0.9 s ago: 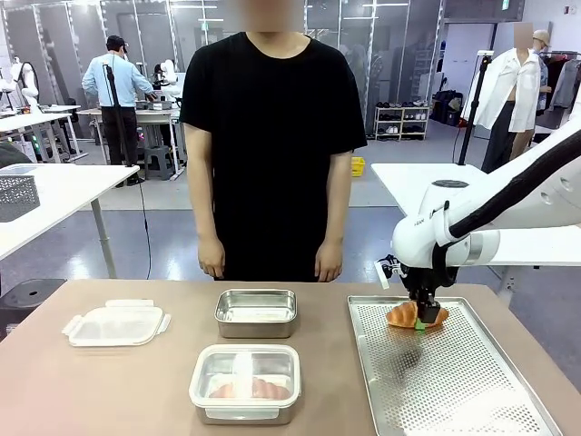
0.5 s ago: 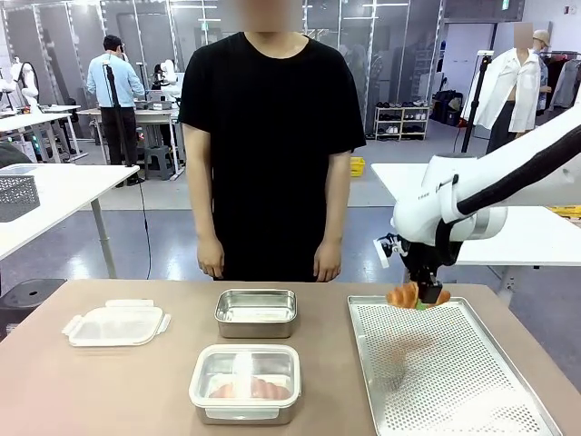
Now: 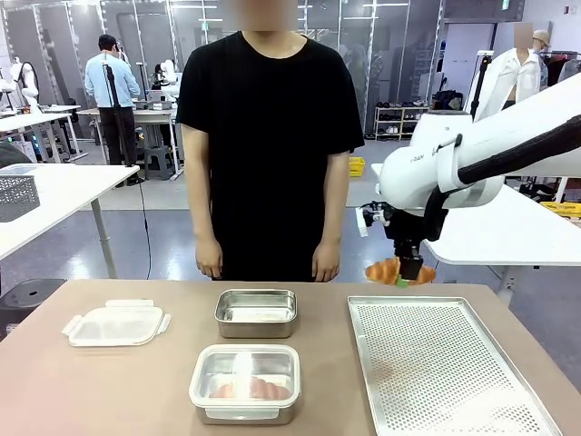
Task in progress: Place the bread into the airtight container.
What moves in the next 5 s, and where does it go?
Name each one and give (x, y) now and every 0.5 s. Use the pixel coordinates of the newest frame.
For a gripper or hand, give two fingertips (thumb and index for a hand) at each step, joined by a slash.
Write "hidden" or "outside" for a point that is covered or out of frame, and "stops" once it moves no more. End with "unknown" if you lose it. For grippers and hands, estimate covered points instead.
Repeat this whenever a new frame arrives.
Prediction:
golden croissant: (400, 272) (369, 273) (332, 279) (295, 284) (263, 291) (259, 302) (258, 317) stops
human hand on the left: (221, 271)/(218, 278) (220, 272)/(217, 279) (223, 272)/(220, 279) (226, 272)/(223, 280) (230, 272)/(227, 280) (230, 272)/(228, 280) (228, 271)/(225, 278) (226, 270)/(223, 277) (228, 271)/(226, 278) (236, 268)/(233, 276) (239, 265)/(237, 274)
human hand on the right: (313, 275)/(318, 282) (312, 277)/(317, 282) (318, 278)/(323, 283) (324, 279)/(328, 284) (330, 280)/(334, 285) (328, 278)/(332, 285) (322, 279)/(326, 285) (317, 280)/(321, 285) (320, 280)/(324, 285) (328, 280)/(333, 286) (337, 281)/(342, 286)
robot's right gripper: (397, 271)/(401, 287) (365, 272)/(366, 288) (319, 274)/(317, 290) (284, 280)/(280, 296) (266, 289)/(263, 304) (263, 293)/(257, 316) (264, 290)/(257, 313) (265, 288)/(259, 311) (265, 288)/(259, 312) (265, 288)/(259, 312) (305, 260)/(298, 282)

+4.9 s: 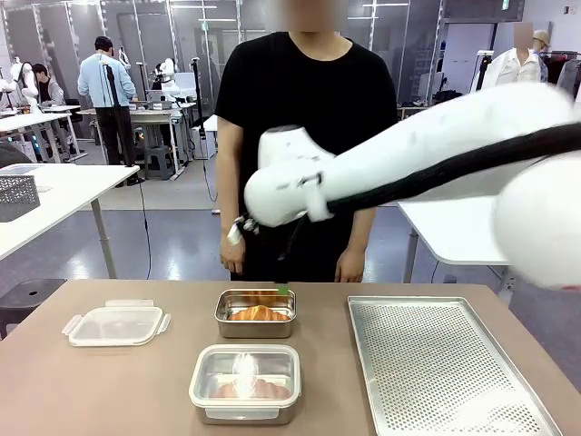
clear plastic lid: (117, 325) (117, 325) (117, 325) (117, 325) (145, 298) (212, 295) (257, 301) stops
human hand on the left: (242, 266)/(240, 274) (227, 263)/(224, 273) (182, 264)/(175, 274) (142, 289)/(132, 301) (149, 262)/(141, 272) (196, 283)/(189, 295) (230, 306)/(222, 321) (238, 299)/(231, 325) (252, 286)/(246, 329) (245, 302)/(236, 332) (224, 301)/(220, 322)
human hand on the right: (336, 281)/(340, 286) (343, 281)/(347, 287) (346, 281)/(351, 286) (318, 280)/(324, 285) (262, 248)/(263, 261) (275, 272)/(282, 282) (293, 299)/(307, 307) (279, 299)/(294, 318) (253, 289)/(263, 326) (264, 299)/(265, 321) (299, 286)/(310, 301)
robot's right gripper: (291, 269)/(284, 291) (366, 225)/(356, 245) (472, 183)/(452, 202) outside/(553, 138) outside stops

